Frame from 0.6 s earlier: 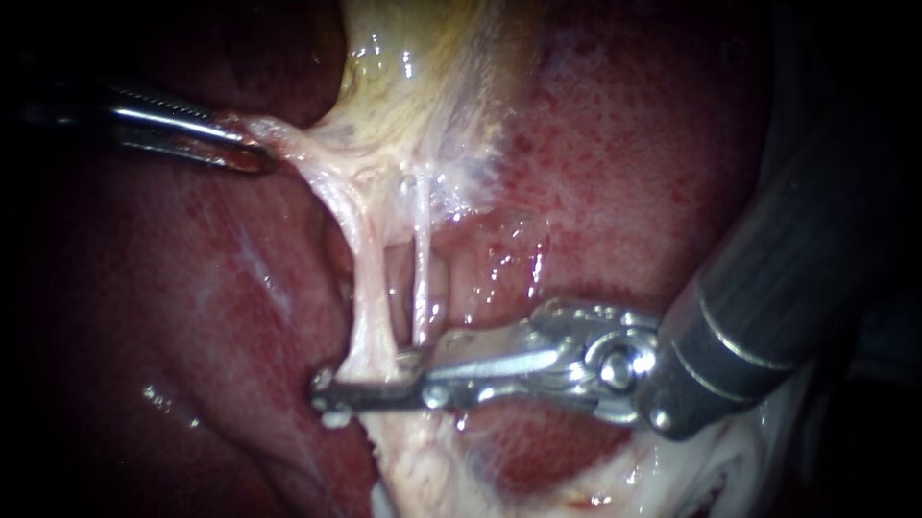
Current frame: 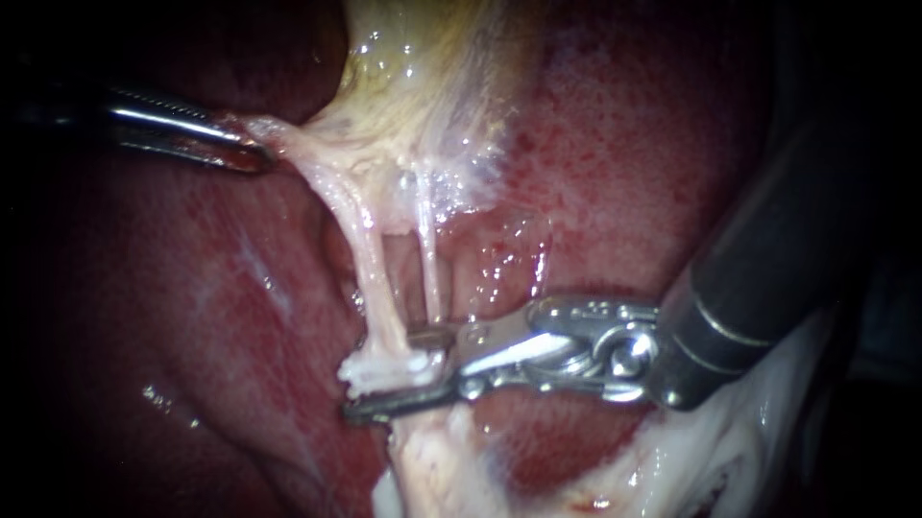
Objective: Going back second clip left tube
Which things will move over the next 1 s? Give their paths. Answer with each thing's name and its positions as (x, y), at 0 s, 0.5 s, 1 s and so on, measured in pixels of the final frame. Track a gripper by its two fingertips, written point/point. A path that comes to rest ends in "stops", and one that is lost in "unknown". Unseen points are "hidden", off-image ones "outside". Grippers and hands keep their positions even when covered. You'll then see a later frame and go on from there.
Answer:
left gripper: (278, 145)/(268, 164) (277, 145)/(267, 164) (292, 162)/(281, 180)
right gripper: (356, 353)/(347, 413) (473, 305)/(462, 393) (533, 271)/(532, 365)

